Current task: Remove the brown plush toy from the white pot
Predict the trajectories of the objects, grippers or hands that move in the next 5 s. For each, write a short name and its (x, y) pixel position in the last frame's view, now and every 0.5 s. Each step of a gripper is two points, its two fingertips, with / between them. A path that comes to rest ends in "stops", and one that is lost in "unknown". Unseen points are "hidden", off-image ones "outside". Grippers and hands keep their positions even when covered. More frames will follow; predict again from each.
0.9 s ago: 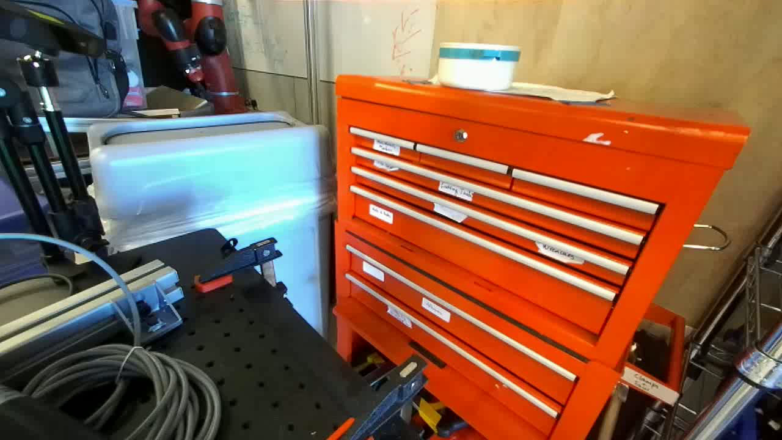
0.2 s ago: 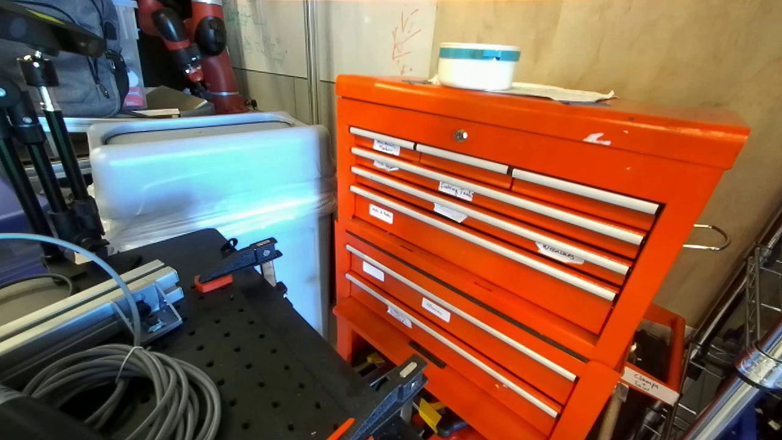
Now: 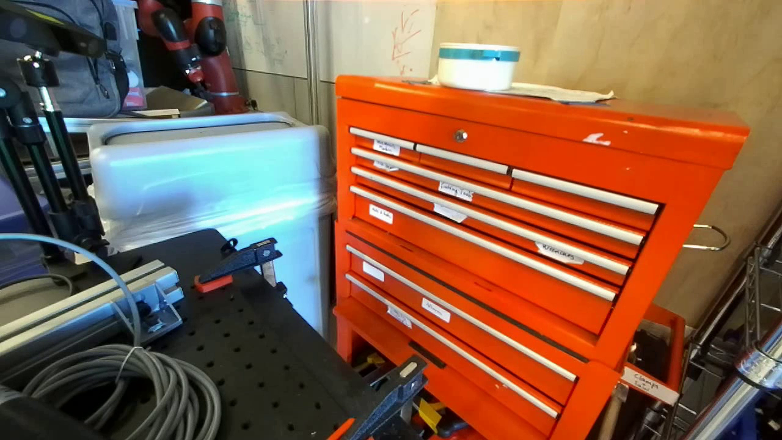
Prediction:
black robot gripper: outside outside outside (442, 13)/(501, 23) (446, 22)/(505, 32) (450, 32)/(509, 41) (451, 44)/(507, 52) (450, 57)/(499, 63) (461, 65)/(486, 68) (476, 56)/(487, 57) outside

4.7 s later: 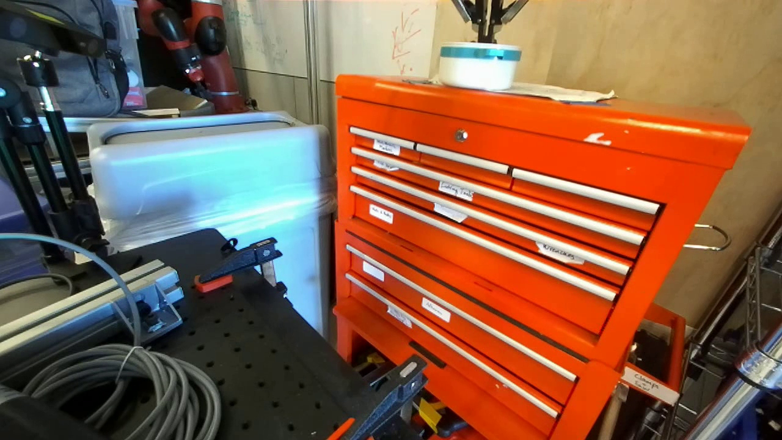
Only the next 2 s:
black robot gripper: (480, 51)/(489, 53) outside outside (694, 83)/(720, 84) (674, 81)/(733, 77)

